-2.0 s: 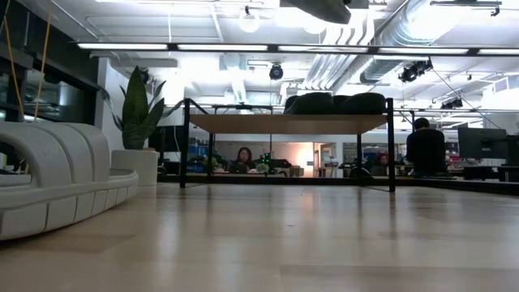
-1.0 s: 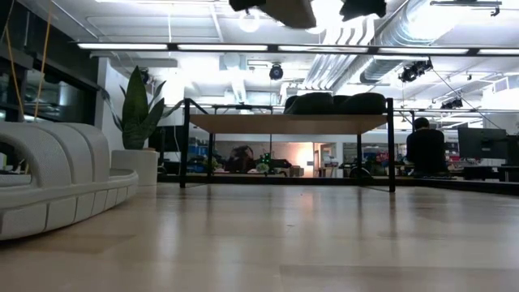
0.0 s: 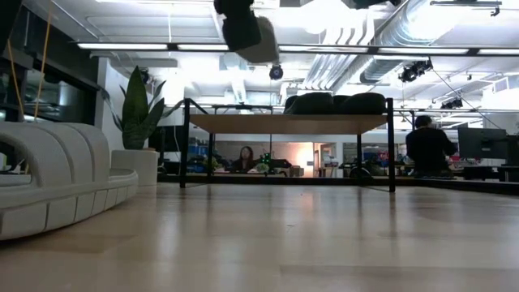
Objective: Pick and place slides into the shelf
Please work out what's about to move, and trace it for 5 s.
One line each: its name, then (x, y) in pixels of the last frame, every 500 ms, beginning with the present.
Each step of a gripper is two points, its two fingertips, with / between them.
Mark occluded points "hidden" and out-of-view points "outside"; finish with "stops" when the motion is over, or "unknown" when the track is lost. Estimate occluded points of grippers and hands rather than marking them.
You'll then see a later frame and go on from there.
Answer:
white slide sandal: (255, 39) (249, 63) (249, 75) (248, 87) (247, 93) (258, 99) (266, 103) (271, 102) (276, 102) stops
wooden shelf with black frame: (288, 138) (288, 138) (288, 138) (288, 138) (288, 138) (290, 138) (294, 138) (300, 137) (306, 137) stops
black slide sandal: (310, 104) (310, 104) (310, 104) (310, 104) (310, 104) (312, 104) (316, 103) (323, 102) (330, 101) stops
black slide sandal: (360, 104) (360, 104) (360, 104) (360, 104) (360, 104) (363, 104) (367, 103) (374, 102) (381, 100) stops
robot's left gripper: (245, 21)/(246, 24) (242, 44)/(242, 47) (240, 55)/(240, 57) (242, 71)/(242, 73) (244, 77)/(245, 79) (258, 96)/(258, 99) (272, 95)/(273, 98) (275, 96)/(276, 99) (273, 83)/(277, 101) (282, 70)/(286, 90) (281, 25)/(284, 45)
robot's right gripper: (352, 1)/(354, 8) outside/(352, 2) outside/(352, 2) outside/(352, 0) outside outside outside outside outside outside outside

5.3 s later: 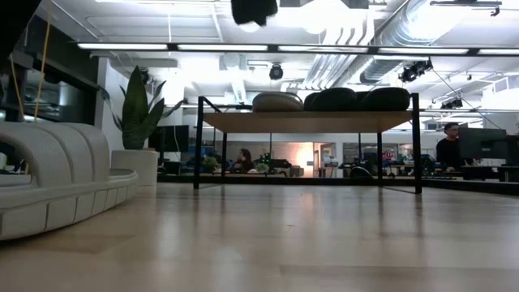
robot's left gripper: outside/(264, 12) outside outside outside outside outside outside outside outside outside outside
robot's right gripper: outside outside outside (301, 5)/(299, 16) outside outside/(210, 5) (171, 34)/(163, 55) (143, 91)/(136, 111) (132, 83)/(126, 103) (183, 70)/(180, 84) (228, 32)/(228, 43)

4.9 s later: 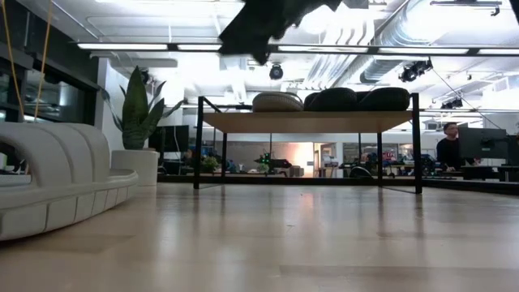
robot's left gripper: outside outside outside outside outside outside (62, 13)/outside outside outside outside outside
robot's right gripper: (221, 43)/(220, 54) (270, 3)/(270, 12) outside outside outside outside outside outside/(312, 5) (314, 1)/(315, 8) (317, 4)/(318, 11) (312, 14)/(313, 22)

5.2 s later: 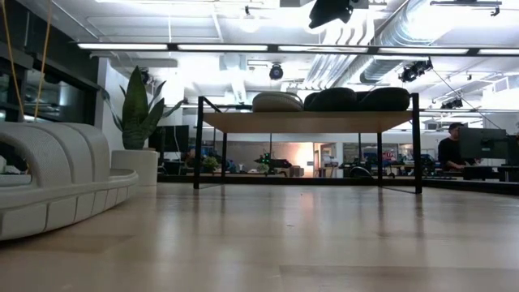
white slide sandal: (54, 178) (54, 178) (54, 178) (54, 178) (53, 177) (52, 176) (56, 178) (61, 170) (80, 128) (177, 79) (223, 43)
robot's left gripper: outside outside outside (21, 75)/outside (48, 117)/outside (69, 113)/(20, 138) (89, 121)/(63, 139) (79, 124)/(78, 125) (119, 81)/(118, 81) outside outside
robot's right gripper: (310, 19)/(310, 27) (310, 19)/(310, 26) (310, 17)/(310, 25) (310, 16)/(310, 24) (310, 13)/(309, 22) (310, 13)/(309, 22) (311, 4)/(310, 14) (309, 5)/(308, 13) (305, 11)/(306, 18) (312, 22)/(313, 28) (314, 27)/(315, 32)

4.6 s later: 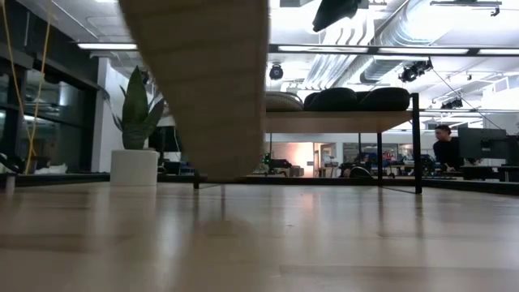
white slide sandal: (200, 69) (228, 36) (250, 12) (242, 22) (244, 32) (249, 43) (251, 52) (247, 60) (254, 48) (252, 30) (250, 47)
robot's left gripper: outside outside outside outside outside (248, 3)/(248, 3) (257, 13)/(257, 13) (253, 22)/(253, 22) (258, 12)/(258, 12) outside (255, 6)/(255, 6)
robot's right gripper: (313, 25)/(314, 30) (314, 27)/(315, 32) (315, 27)/(316, 32) (317, 28)/(317, 34) (314, 27)/(315, 32) (311, 24)/(312, 29) (311, 24)/(311, 29) (311, 31)/(312, 36) (305, 23)/(305, 29) (294, 2)/(296, 11) outside/(296, 5)

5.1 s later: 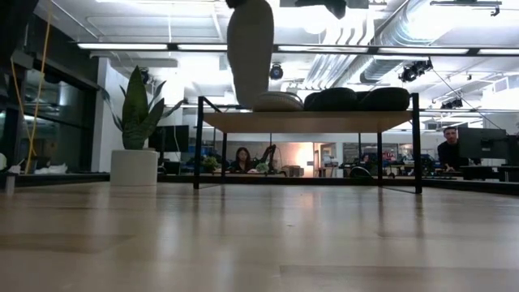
white slide sandal: (250, 53) (242, 68) (248, 71) (245, 67) (242, 62) (244, 45) (246, 28) (248, 14) (249, 9) (250, 5) (251, 3)
robot's left gripper: (255, 12)/(255, 12) (250, 36)/(250, 36) (257, 38)/(257, 38) (248, 38)/(248, 38) (250, 26)/(250, 26) (251, 23)/(251, 23) (248, 17)/(248, 17) outside outside outside outside
robot's right gripper: outside/(296, 4) outside/(296, 3) outside/(296, 6) (298, 4)/(300, 15) (298, 4)/(300, 15) (298, 4)/(300, 14) (300, 12)/(304, 22) outside/(295, 4) (278, 6)/(283, 29) (268, 5)/(270, 28) (273, 11)/(275, 34)

